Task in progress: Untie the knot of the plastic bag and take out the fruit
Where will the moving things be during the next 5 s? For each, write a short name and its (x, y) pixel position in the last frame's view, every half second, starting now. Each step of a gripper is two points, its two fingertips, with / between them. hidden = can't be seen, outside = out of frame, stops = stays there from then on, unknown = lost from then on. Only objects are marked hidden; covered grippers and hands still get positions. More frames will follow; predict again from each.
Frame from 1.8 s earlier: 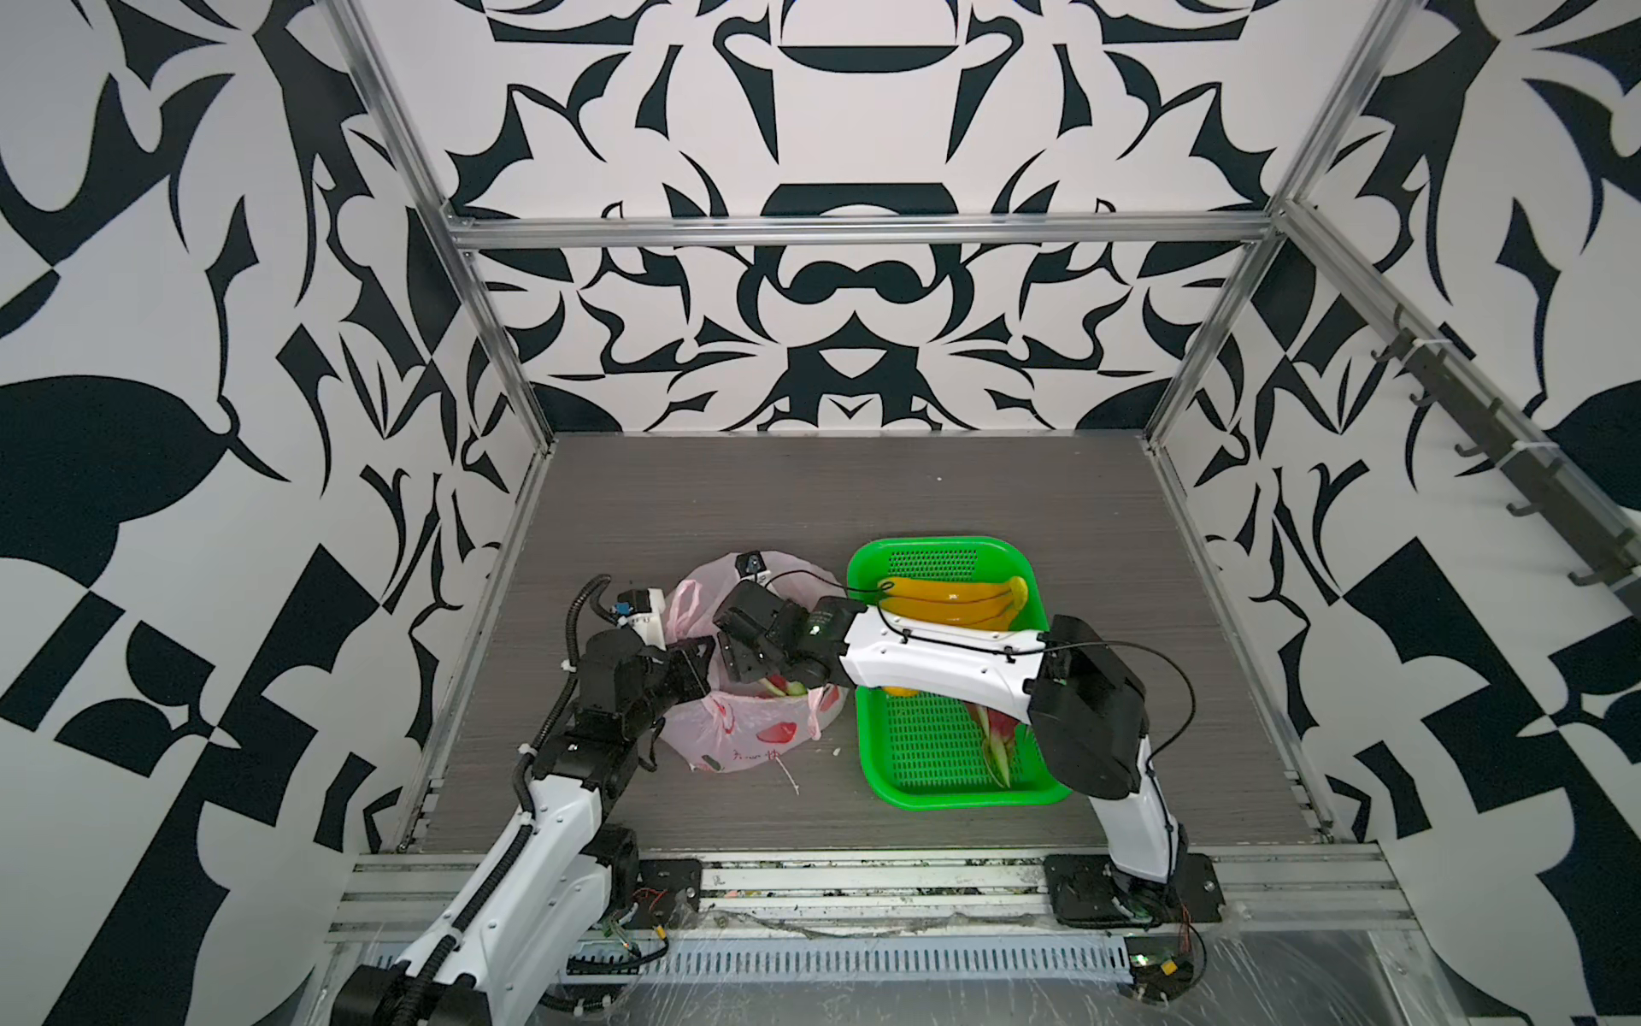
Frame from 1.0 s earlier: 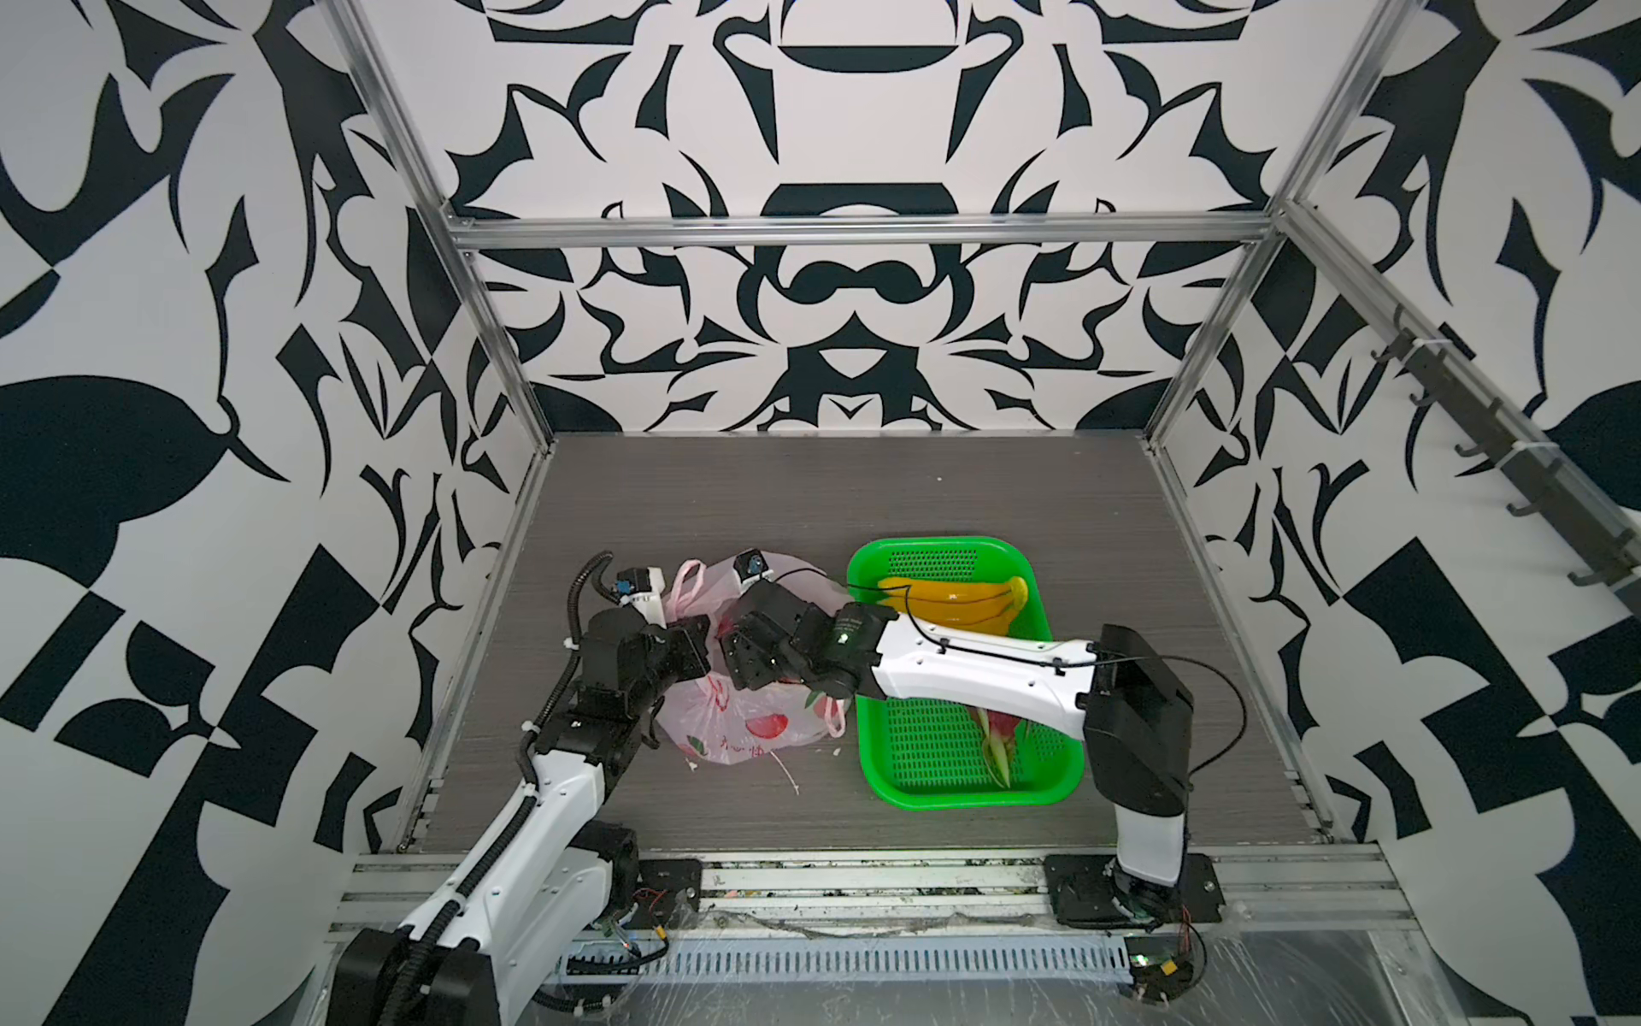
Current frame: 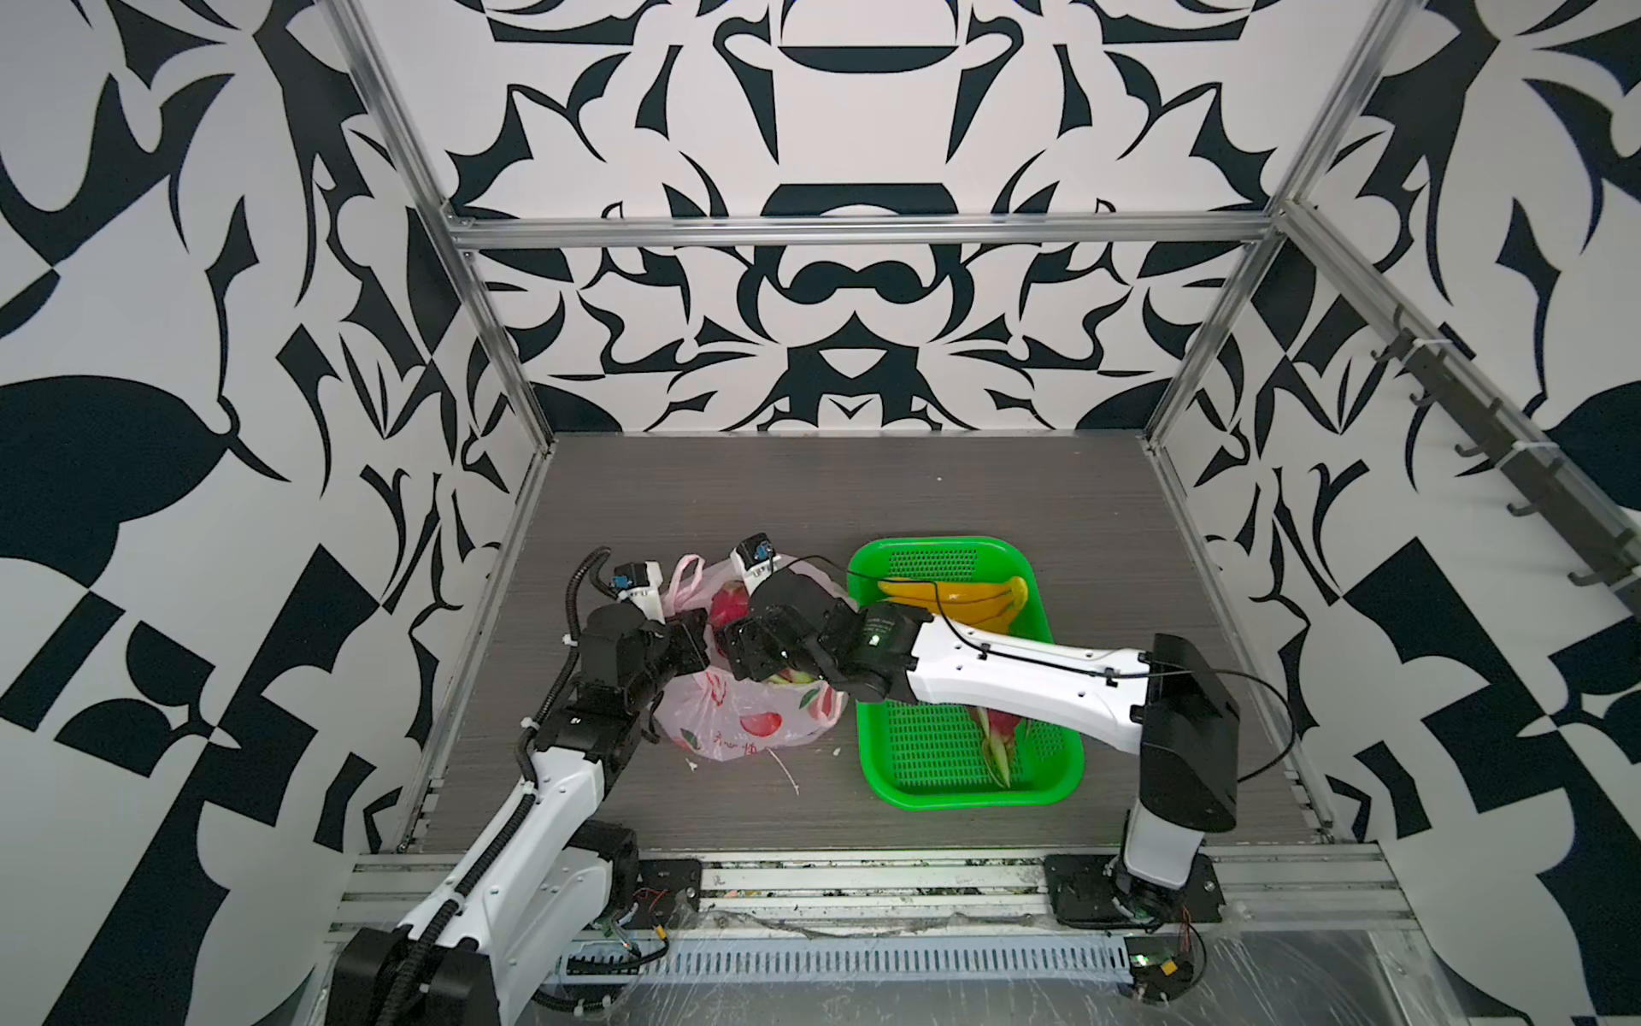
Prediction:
red dragon fruit: (746, 628) (740, 618) (726, 597) (716, 574) (721, 550) (752, 524) (859, 510) (912, 538) (949, 572) (943, 614) (941, 645)
robot's right gripper: (717, 635)/(766, 610) (709, 625)/(758, 600) (682, 601)/(732, 576) (672, 576)/(723, 552) (680, 554)/(732, 529) (717, 527)/(771, 506) (828, 506)/(887, 497) (903, 538)/(963, 539) (923, 567)/(982, 576) (918, 611)/(974, 627) (925, 635)/(979, 655)

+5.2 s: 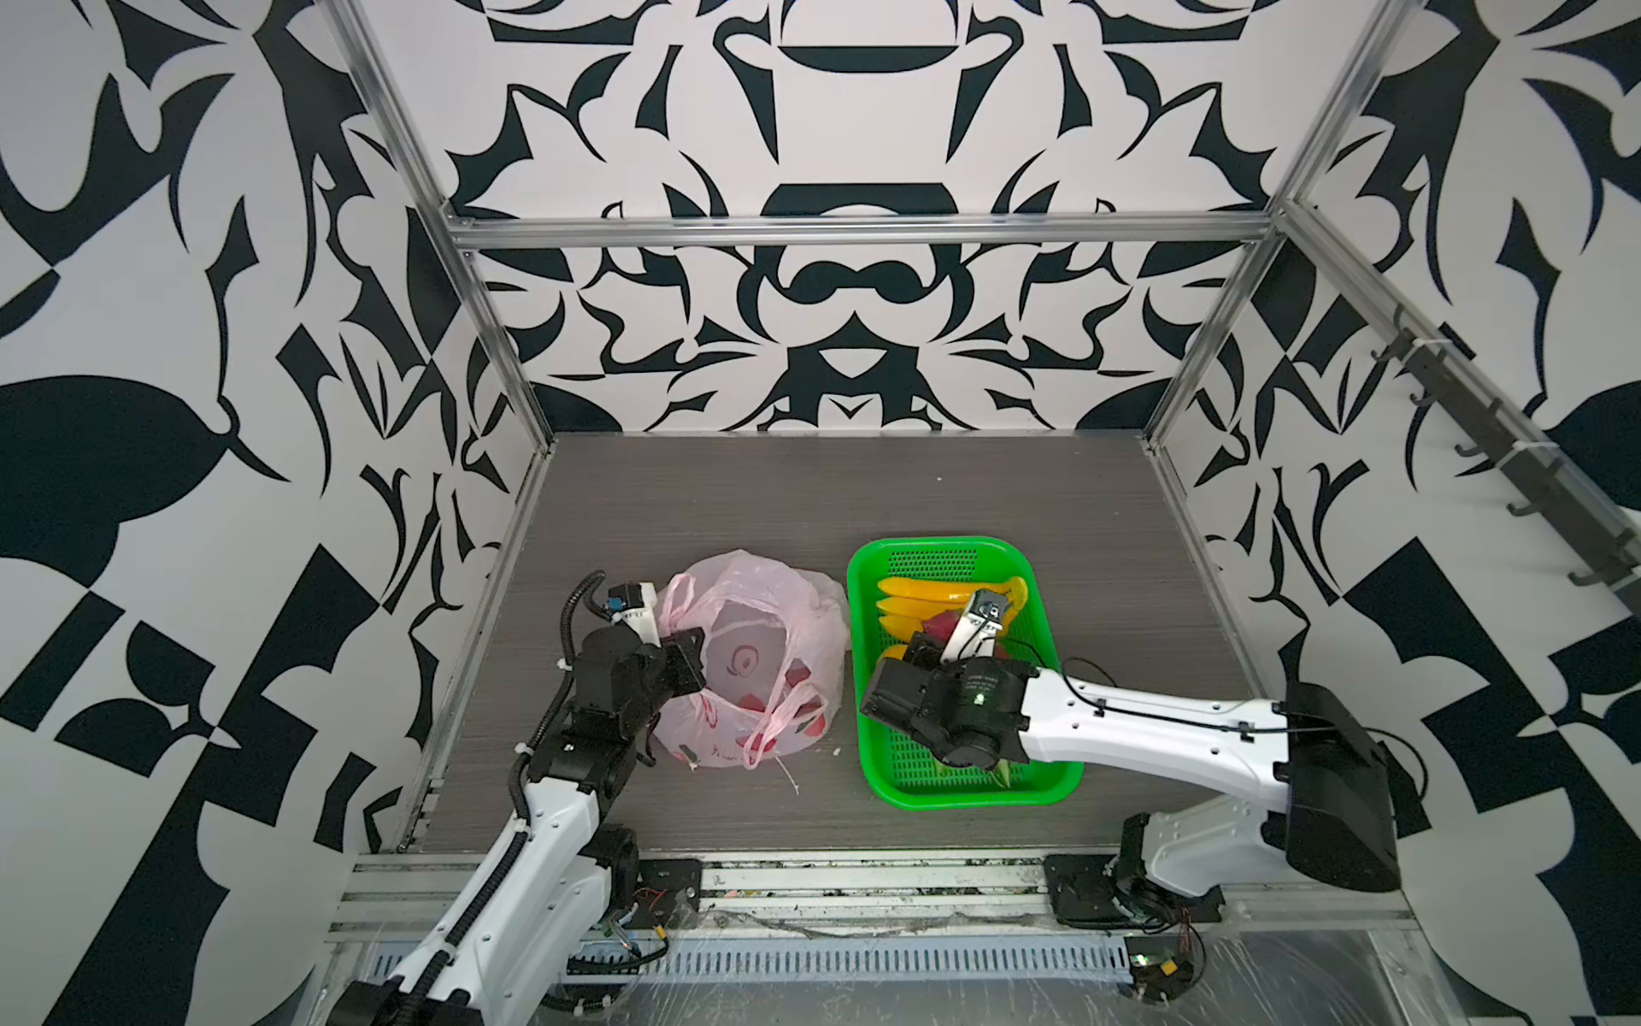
red dragon fruit: (941, 654) (939, 667) (938, 677) (938, 683) (938, 686) (938, 687) (938, 688) (937, 693) stops
robot's right gripper: (924, 640)/(976, 661) (923, 652)/(974, 674) (922, 659)/(972, 682) (921, 662)/(971, 686) (921, 664)/(970, 688) (919, 664)/(972, 690) (917, 663)/(975, 691) (919, 667)/(980, 696) (914, 669)/(977, 697) (916, 665)/(979, 693) (922, 646)/(987, 673)

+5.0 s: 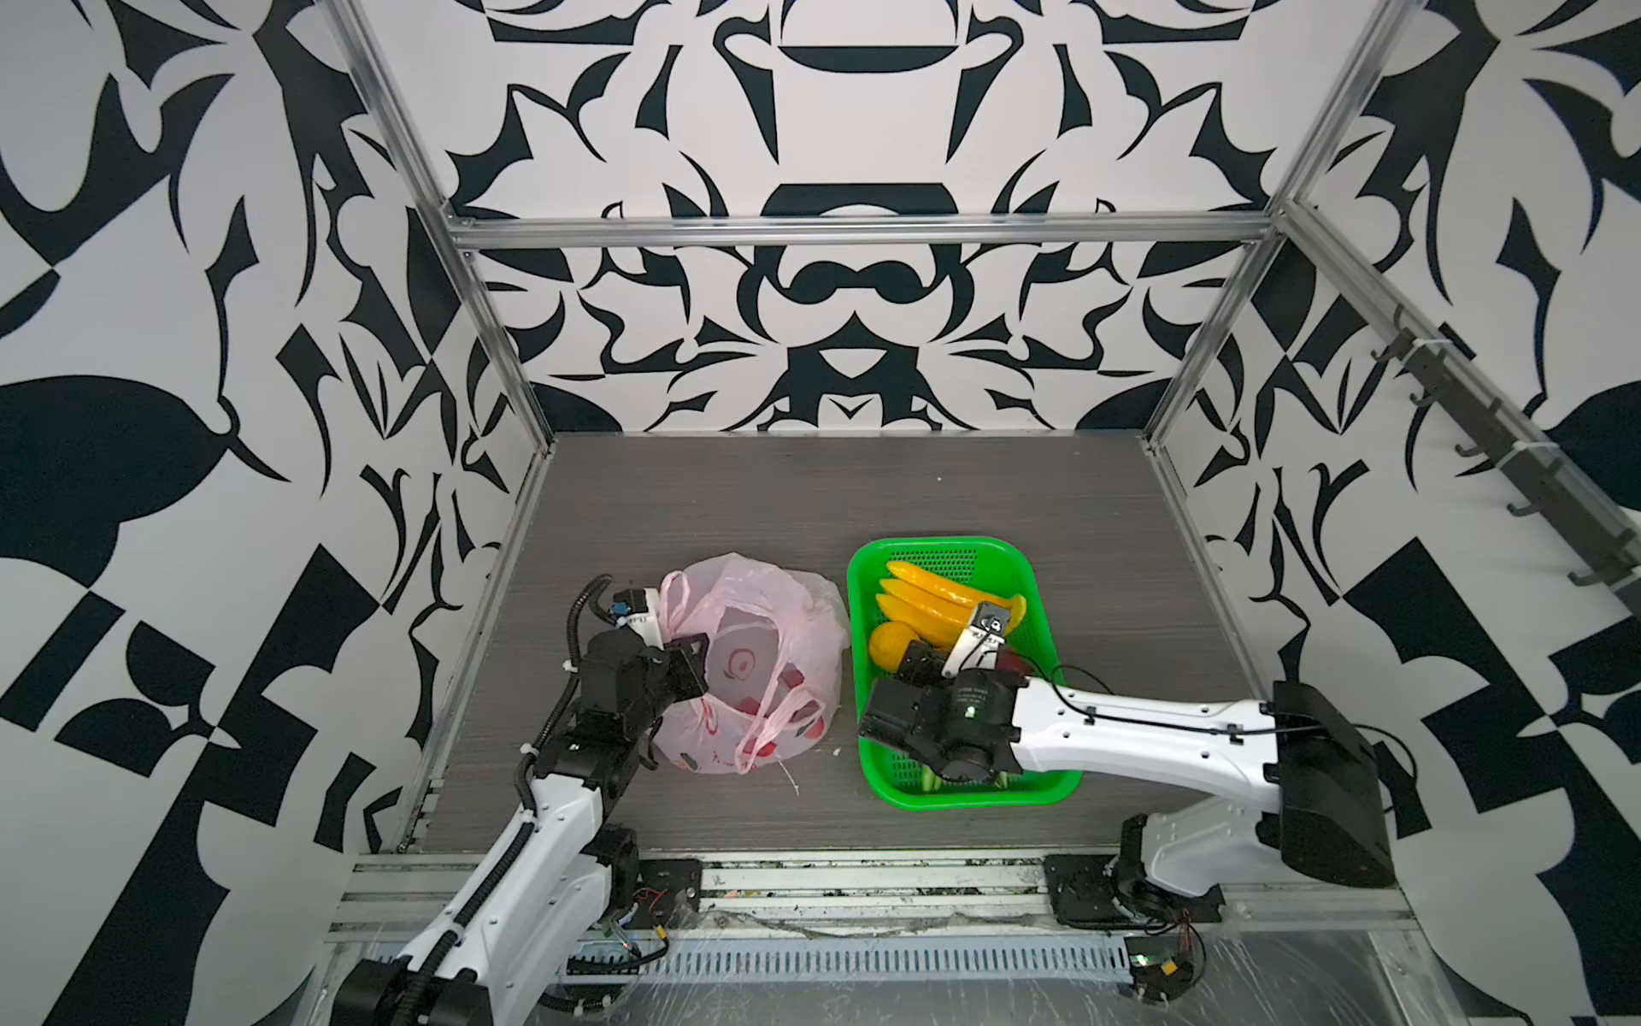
robot's left gripper: (698, 639)/(706, 637) (680, 620)/(728, 609) (656, 593)/(715, 583) (627, 520)/(699, 520) (603, 476)/(673, 467) (579, 522)/(639, 501) (579, 552)/(641, 537) (591, 575)/(652, 563) (599, 584)/(658, 574) (611, 579)/(669, 574) (618, 578)/(676, 578)
robot's right gripper: (922, 647)/(987, 674) (932, 640)/(998, 665) (946, 618)/(1011, 641) (979, 584)/(1046, 603) (1052, 550)/(1121, 569) (1085, 563)/(1150, 584) (1076, 577)/(1140, 591) (1071, 583)/(1133, 595) (1059, 581)/(1118, 590) (1052, 586)/(1109, 592) (1044, 593)/(1100, 598)

